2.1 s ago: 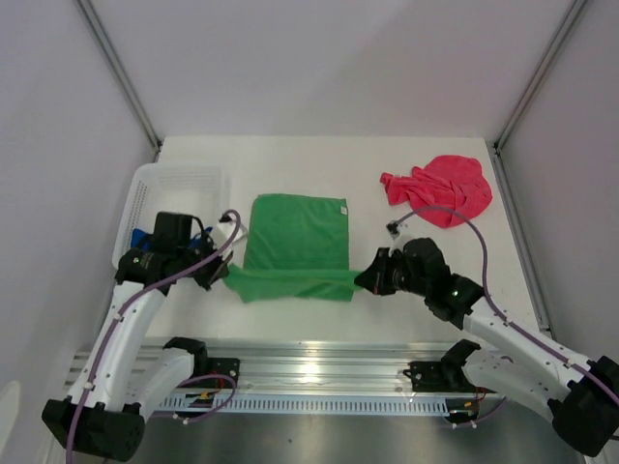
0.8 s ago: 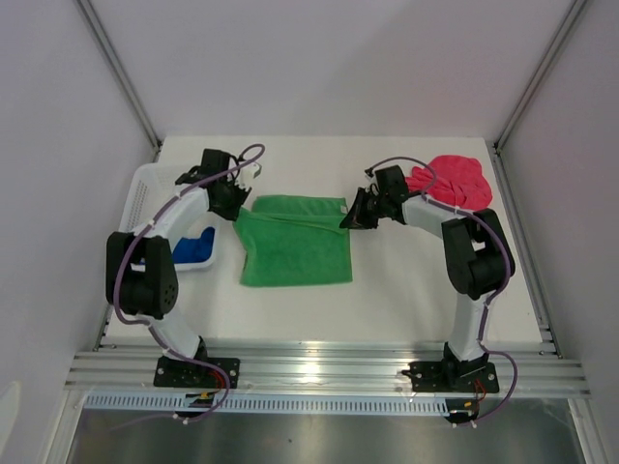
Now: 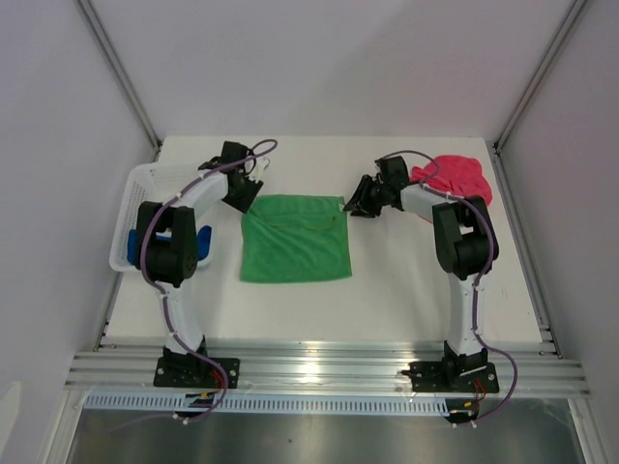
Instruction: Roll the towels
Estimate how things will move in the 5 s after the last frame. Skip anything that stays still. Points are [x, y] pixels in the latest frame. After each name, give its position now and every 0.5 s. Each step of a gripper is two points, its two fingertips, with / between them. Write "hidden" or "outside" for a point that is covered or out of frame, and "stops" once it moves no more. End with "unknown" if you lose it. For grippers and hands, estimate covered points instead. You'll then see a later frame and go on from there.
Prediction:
robot's left gripper: [234, 204]/[245, 211] [236, 198]/[244, 203] [242, 213]/[252, 218] [244, 213]/[253, 217] [249, 215]/[249, 215] [249, 215]/[249, 215] [250, 214]/[250, 214] [250, 214]/[250, 214] [250, 214]/[250, 214] [251, 210]/[251, 210] [251, 201]/[258, 204]
robot's right gripper: [345, 209]/[351, 213] [327, 222]/[332, 216] [339, 228]/[340, 217] [332, 234]/[332, 224] [333, 231]/[332, 222] [327, 223]/[326, 213] [331, 232]/[329, 223] [328, 227]/[327, 223] [329, 221]/[329, 221] [339, 219]/[339, 219] [337, 216]/[337, 216]

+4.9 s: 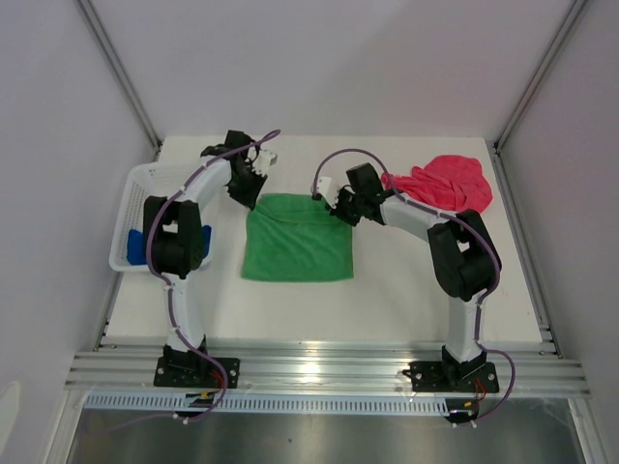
robot's left gripper: [250, 207]/[254, 209] [253, 205]/[261, 208] [259, 214]/[259, 214] [252, 214]/[258, 216] [253, 210]/[265, 214] [254, 215]/[264, 219] [254, 188]/[263, 193] [259, 193]/[265, 203] [262, 207]/[263, 216] [263, 208]/[263, 208] [262, 204]/[262, 204]
robot's right gripper: [338, 216]/[338, 216] [339, 220]/[339, 220] [340, 223]/[340, 223] [342, 228]/[342, 228] [341, 231]/[341, 231] [339, 228]/[339, 228] [343, 197]/[343, 197] [346, 200]/[346, 200] [347, 205]/[347, 205] [347, 206]/[347, 206] [349, 197]/[349, 197]

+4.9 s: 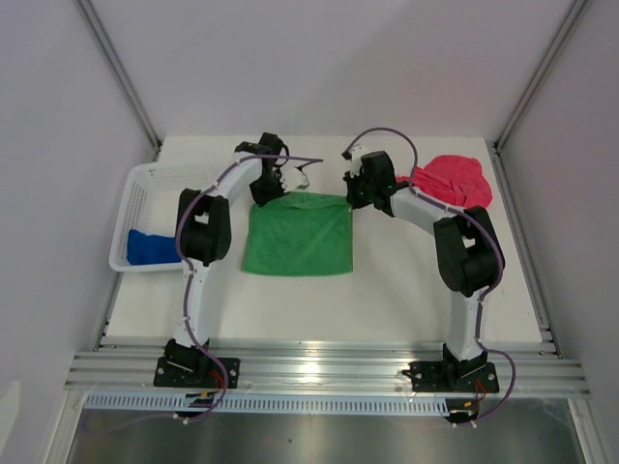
green towel: [299, 235] [301, 230] [301, 226] [301, 225] [301, 225] [301, 225] [301, 226] [301, 239] [299, 250] stops
robot's left gripper: [262, 206]/[262, 206] [263, 196]/[263, 196] [261, 189]/[264, 193] [248, 172]/[265, 188] [233, 232]/[246, 245] [239, 240]/[252, 249] [247, 251]/[247, 251] [244, 271]/[244, 271] [234, 282]/[246, 290] [240, 277]/[242, 295] [246, 271]/[244, 287]
robot's right gripper: [348, 200]/[348, 200] [355, 196]/[355, 196] [353, 190]/[353, 190] [360, 183]/[373, 182] [349, 235]/[359, 234] [347, 255]/[355, 255] [344, 259]/[344, 259] [351, 276]/[351, 276] [354, 286]/[363, 285] [346, 277]/[349, 265] [342, 300]/[341, 287]

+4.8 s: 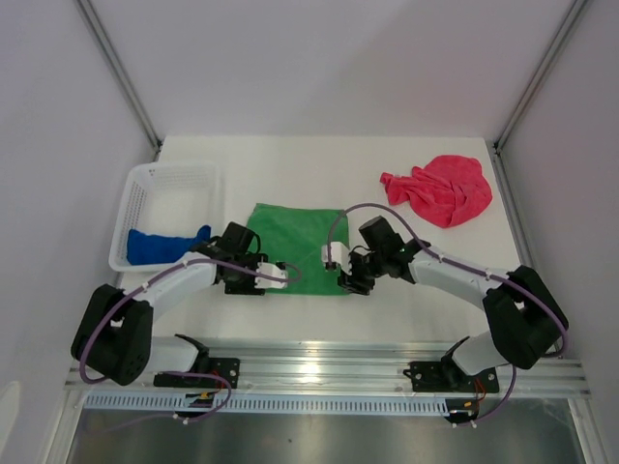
green towel: [297, 251] [297, 251] [298, 252] [304, 257] [309, 265] stops
robot's left gripper: [246, 270]/[244, 288] [245, 275]/[241, 292] [243, 283]/[242, 288] [248, 291]/[248, 291] [256, 300]/[256, 300] [254, 287]/[255, 289] [254, 275]/[258, 281] [260, 263]/[264, 274] [256, 283]/[257, 298] [255, 287]/[256, 300] [258, 280]/[260, 295]
robot's right gripper: [343, 291]/[342, 278] [344, 301]/[342, 290] [341, 287]/[341, 287] [355, 296]/[355, 296] [366, 295]/[366, 295] [360, 277]/[360, 277] [361, 271]/[365, 263] [363, 280]/[368, 258] [361, 297]/[361, 275] [358, 292]/[358, 280] [359, 292]/[359, 279]

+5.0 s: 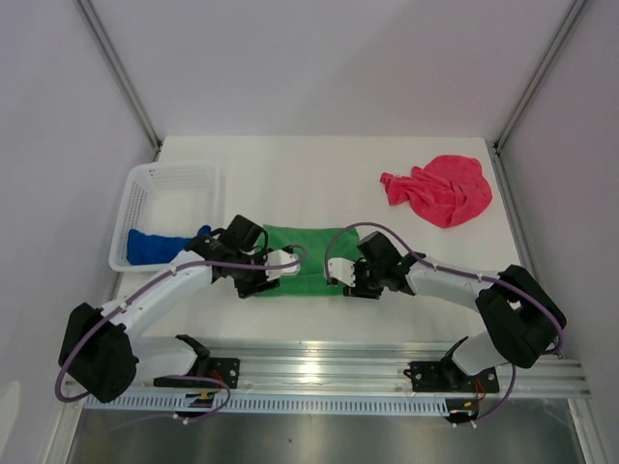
green towel: [309, 262] [309, 262] [309, 261] [312, 273] [313, 279] [313, 281] [314, 283] [314, 283] [314, 283] [313, 283] [313, 302]
robot's left gripper: [258, 280]/[261, 295] [255, 291]/[256, 305] [257, 291]/[258, 293] [255, 298]/[255, 298] [251, 312]/[251, 312] [257, 297]/[257, 297] [255, 268]/[260, 275] [259, 291]/[261, 304] [258, 295]/[261, 309] [260, 301]/[260, 301] [252, 317]/[252, 317]
robot's right gripper: [359, 292]/[359, 279] [359, 292]/[359, 279] [358, 290]/[358, 282] [362, 295]/[362, 294] [365, 313]/[365, 311] [364, 298]/[366, 292] [369, 281]/[374, 272] [364, 310]/[365, 294] [361, 309]/[361, 294] [359, 301]/[360, 298] [361, 326]/[361, 325]

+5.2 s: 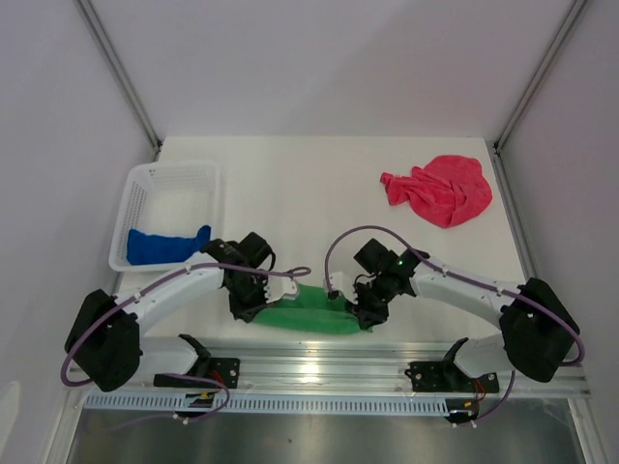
green towel: [312, 309] [312, 302] [311, 297] [311, 299] [311, 299] [311, 299] [311, 300] [311, 299] [311, 292] stops
robot's left gripper: [249, 320]/[249, 320] [257, 295]/[257, 296] [256, 274]/[260, 279] [251, 274]/[259, 282] [256, 279]/[263, 284] [259, 283]/[266, 288] [265, 287]/[265, 287] [264, 289]/[264, 289] [262, 286]/[262, 286] [256, 285]/[260, 287] [252, 281]/[262, 285]
robot's right gripper: [361, 326]/[361, 325] [361, 304]/[363, 298] [363, 285]/[371, 273] [364, 272]/[387, 254] [373, 241]/[400, 240] [366, 277]/[391, 277] [372, 293]/[388, 294] [362, 306]/[374, 305] [364, 288]/[364, 288] [364, 287]/[371, 288] [363, 287]/[375, 289]

